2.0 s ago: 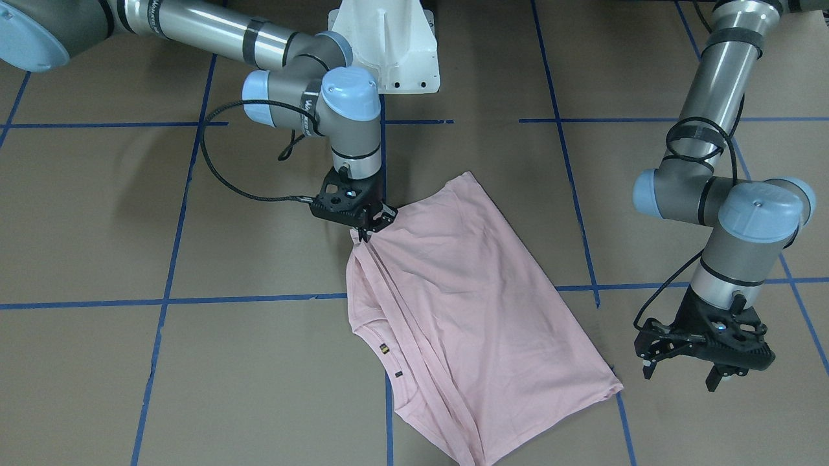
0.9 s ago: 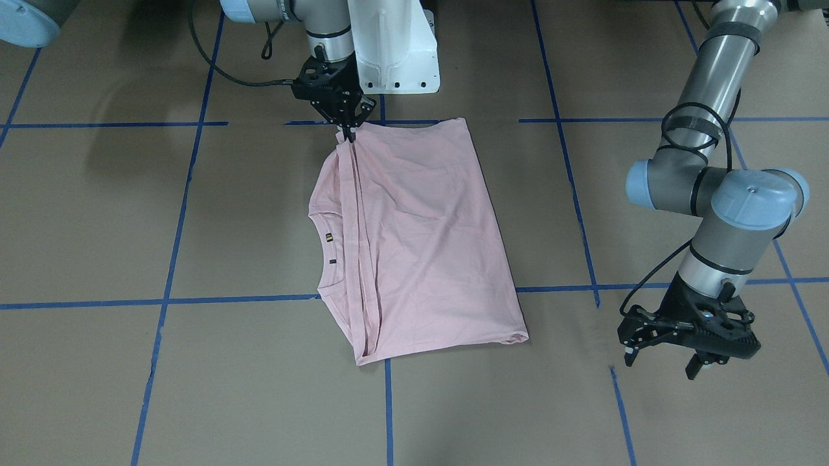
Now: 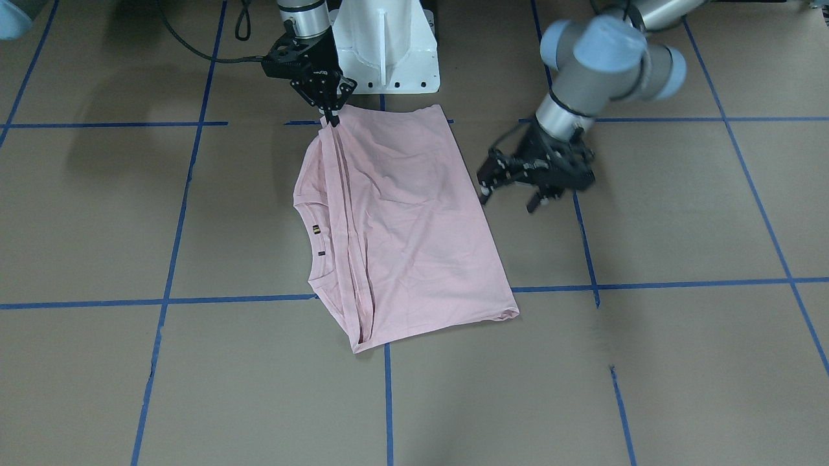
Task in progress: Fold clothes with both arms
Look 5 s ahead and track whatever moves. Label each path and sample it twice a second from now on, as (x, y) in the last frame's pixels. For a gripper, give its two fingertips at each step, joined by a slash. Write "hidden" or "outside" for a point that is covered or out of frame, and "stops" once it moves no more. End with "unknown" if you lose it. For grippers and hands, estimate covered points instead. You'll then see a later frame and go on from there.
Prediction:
robot's left gripper: (528, 216)/(485, 208) (474, 135)/(439, 135) (453, 112)/(436, 115) (446, 105)/(429, 108) (443, 106)/(426, 109) (442, 108)/(426, 111) (442, 108)/(426, 111) (438, 110)/(424, 112) (433, 113)/(429, 113) (434, 110)/(432, 111) (442, 109)/(428, 111)

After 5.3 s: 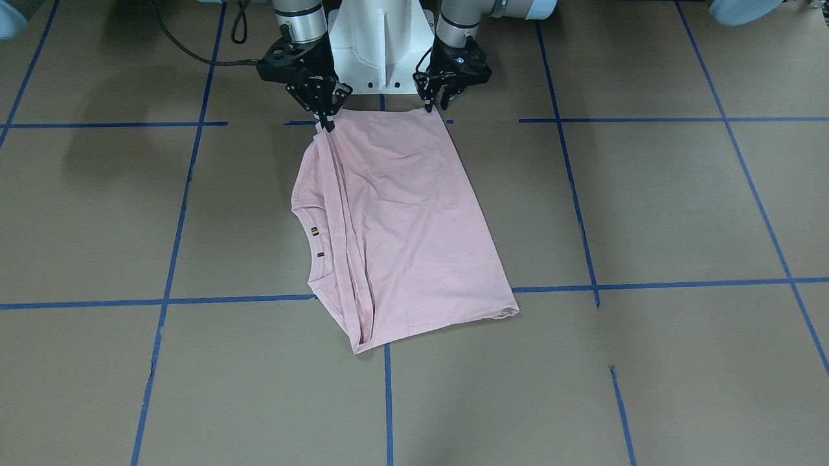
pink T-shirt: (396, 228) (396, 228) (393, 222) (387, 204) (381, 186) (374, 153) (376, 170) (380, 194) (380, 205) stops
robot's left gripper: (442, 110)/(428, 112) (436, 110)/(425, 112) (427, 113)/(425, 113) (425, 105)/(424, 105) (433, 59)/(432, 59) (439, 44)/(438, 44) (440, 109)/(439, 109) (451, 172)/(449, 172) (506, 259)/(485, 260) (545, 266)/(493, 260) (659, 250)/(597, 235)
robot's right gripper: (330, 132)/(329, 132) (330, 133)/(329, 132) (330, 132)/(329, 132) (331, 131)/(330, 131) (317, 85)/(316, 85) (308, 69)/(307, 69) (322, 119)/(321, 119) (333, 180)/(332, 180) (350, 275)/(328, 269) (338, 301)/(286, 292) (206, 283)/(140, 286)

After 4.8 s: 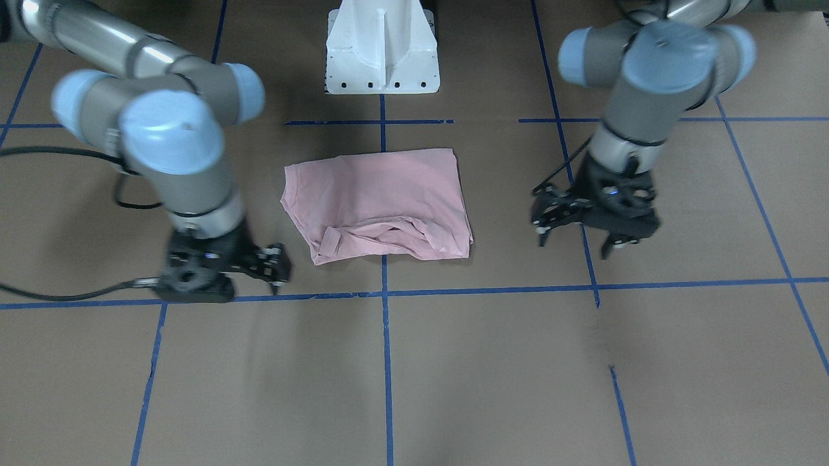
robot's left gripper: (601, 256)/(545, 244) (820, 248)/(743, 228) outside outside outside outside outside outside stops
robot's right gripper: (272, 292)/(214, 291) (21, 272)/outside outside outside outside stops

